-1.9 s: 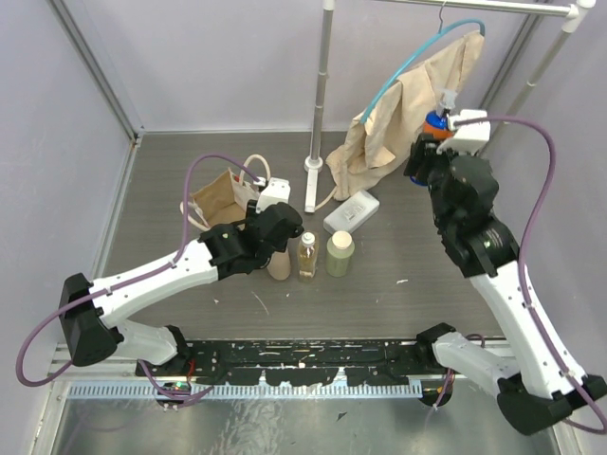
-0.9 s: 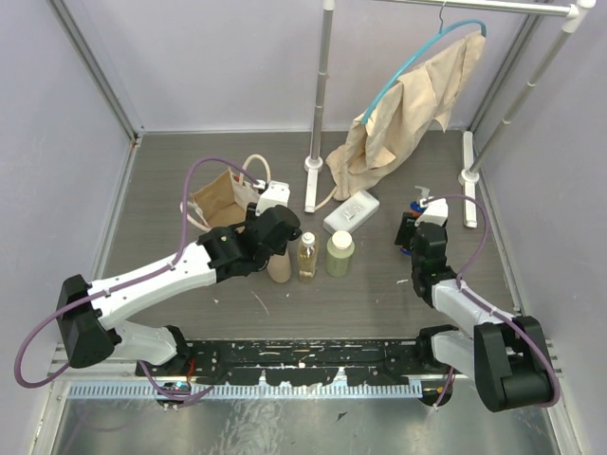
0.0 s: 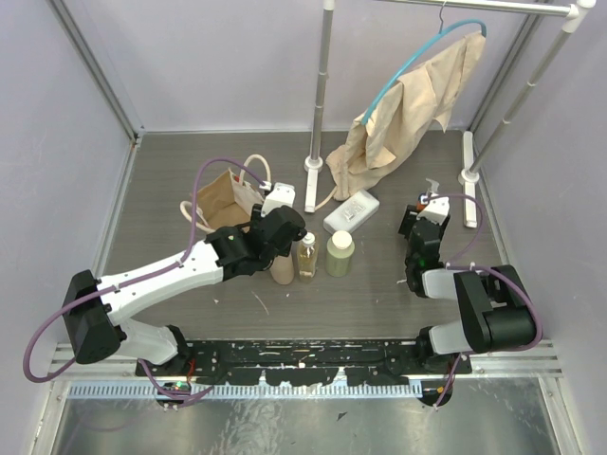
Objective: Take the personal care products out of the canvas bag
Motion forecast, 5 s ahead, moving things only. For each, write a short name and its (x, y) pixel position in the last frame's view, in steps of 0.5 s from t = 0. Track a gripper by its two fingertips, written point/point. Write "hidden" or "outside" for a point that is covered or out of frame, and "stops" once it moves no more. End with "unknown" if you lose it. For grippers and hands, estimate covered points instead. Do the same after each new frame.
orange pump bottle with blue top: (420, 215) (416, 214) (411, 210) (410, 208) (409, 214) (409, 220) stops
white rectangular bottle with dark cap: (352, 212) (352, 212) (352, 212) (352, 212) (352, 212) (352, 212) (352, 212) (352, 212) (352, 214) (355, 218) (365, 228)
robot's left gripper: (266, 231)/(284, 236) (266, 231)/(284, 235) (265, 230)/(283, 235) (262, 228)/(281, 233) (261, 225)/(280, 229) (257, 221)/(286, 228) (245, 215)/(279, 220) (230, 212)/(265, 213) stops
robot's right gripper: (413, 214)/(433, 219) (407, 218)/(427, 221) (403, 209)/(423, 212) (398, 205)/(418, 207) (395, 202)/(427, 206) (404, 166)/(441, 171) (358, 132)/(391, 141) (341, 188)/(369, 202) (344, 207)/(369, 223) (354, 206)/(375, 219) (362, 215)/(388, 220)

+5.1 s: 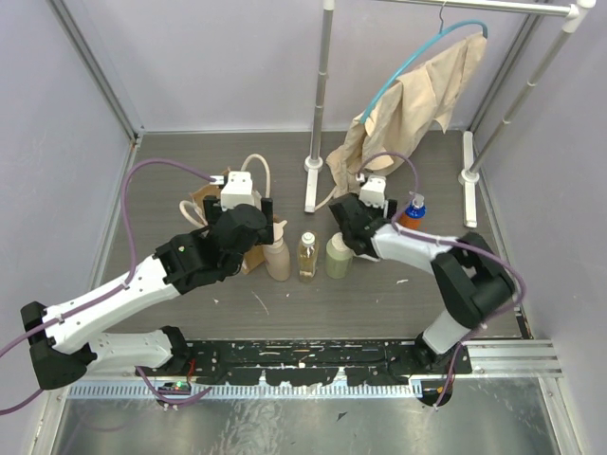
white rectangular bottle with dark cap: (367, 230) (371, 222) (372, 216) (368, 217) (368, 204) (366, 204) (371, 205) (370, 213) (370, 226) stops
robot's left gripper: (232, 215)/(267, 217) (234, 216)/(269, 217) (233, 215)/(268, 217) (235, 216)/(269, 218) (235, 216)/(270, 219) (235, 218)/(269, 221) (240, 220)/(274, 223) (244, 220)/(277, 223) (244, 220)/(278, 223) (238, 216)/(272, 218) (236, 216)/(270, 217)
robot's right gripper: (366, 215)/(392, 220) (363, 201)/(391, 201) (359, 204)/(388, 203) (354, 208)/(382, 204) (357, 189)/(385, 188) (352, 195)/(378, 192) (358, 194)/(386, 189) (356, 205)/(384, 198) (355, 214)/(382, 207) (366, 182)/(402, 174) (355, 182)/(391, 176)

